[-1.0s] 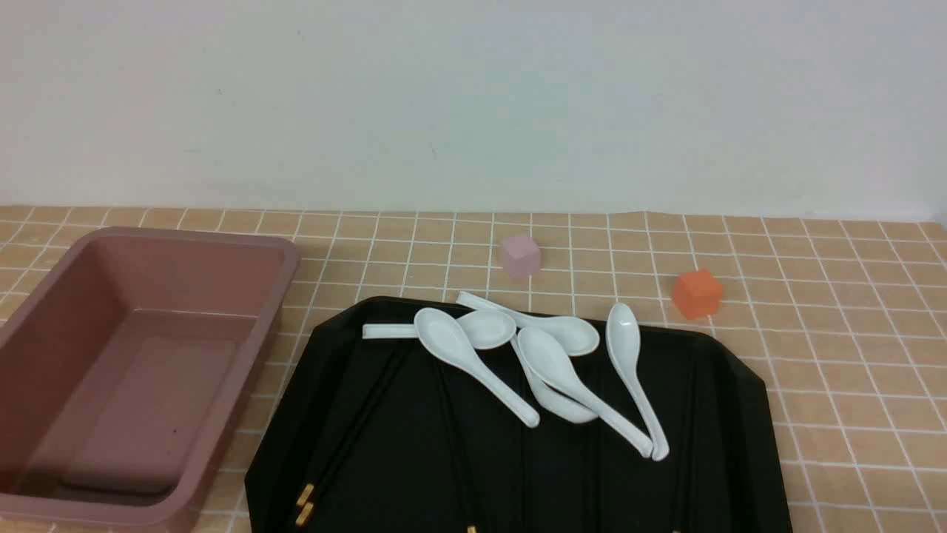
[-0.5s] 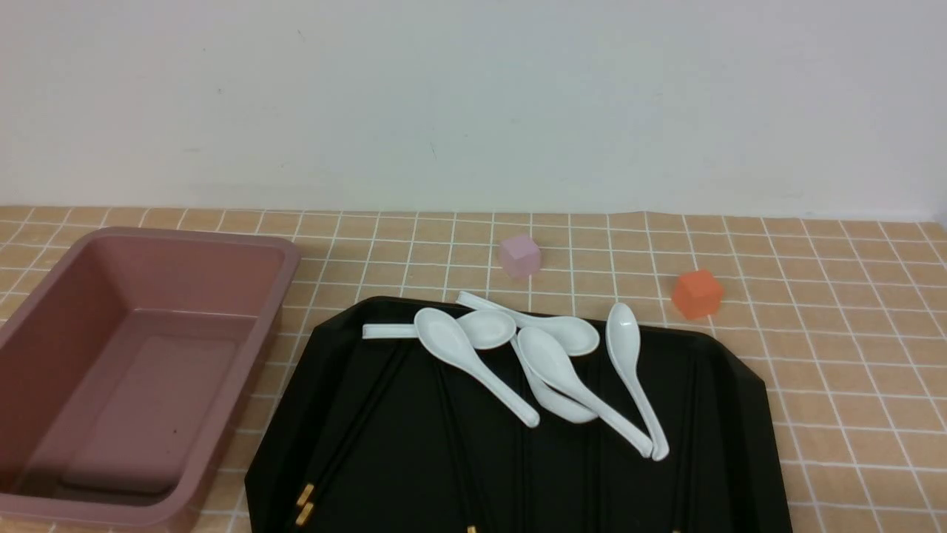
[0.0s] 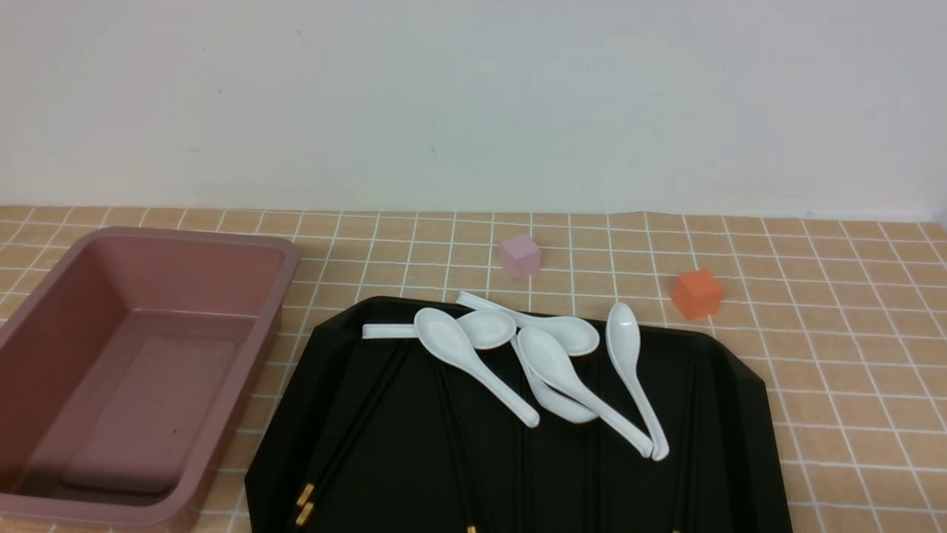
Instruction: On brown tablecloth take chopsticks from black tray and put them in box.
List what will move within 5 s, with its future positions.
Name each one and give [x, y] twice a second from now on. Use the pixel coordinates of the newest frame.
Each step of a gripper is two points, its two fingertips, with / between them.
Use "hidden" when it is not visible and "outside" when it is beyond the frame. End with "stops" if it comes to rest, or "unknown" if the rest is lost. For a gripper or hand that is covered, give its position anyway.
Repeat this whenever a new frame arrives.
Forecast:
pair of black gold-tipped chopsticks: [355, 429] [355, 429] [355, 429] [355, 429] [355, 429] [355, 429] [355, 429] [355, 429] [355, 429] [354, 429] [340, 410]
robot's left gripper: outside outside outside [59, 504]/[58, 501] outside [334, 493]/[334, 493] [337, 426]/[363, 436] [344, 429]/[383, 445] [328, 410]/[369, 418] [348, 421]/[387, 429] [364, 425]/[375, 427]

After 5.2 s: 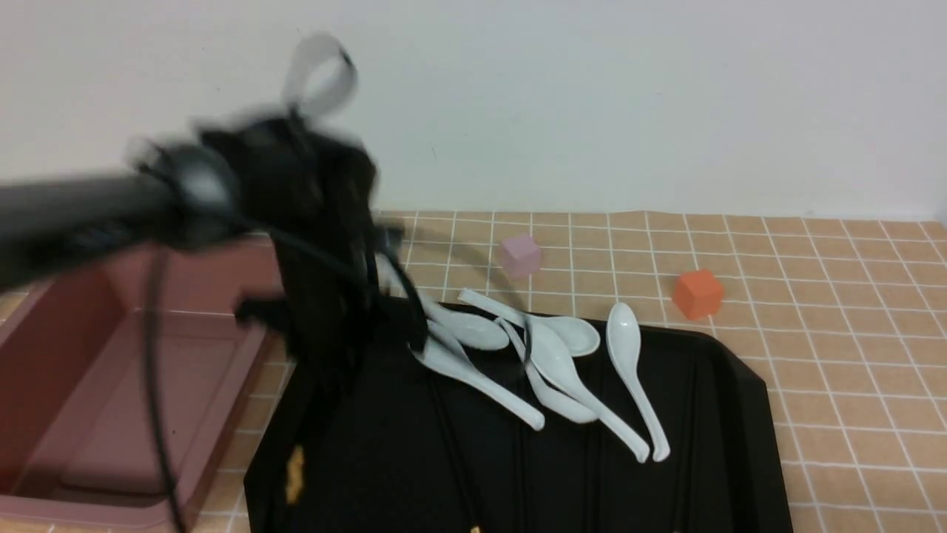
pair of black gold-tipped chopsticks: [333, 400] [113, 297] [96, 346] [132, 404] stops
robot's left gripper: [339, 387]/[351, 389] [108, 226]/[124, 226] [91, 321]/[109, 320] [42, 328]/[76, 324] [89, 393]/[89, 393] [43, 444]/[43, 444] [23, 464]/[23, 464] outside outside stops

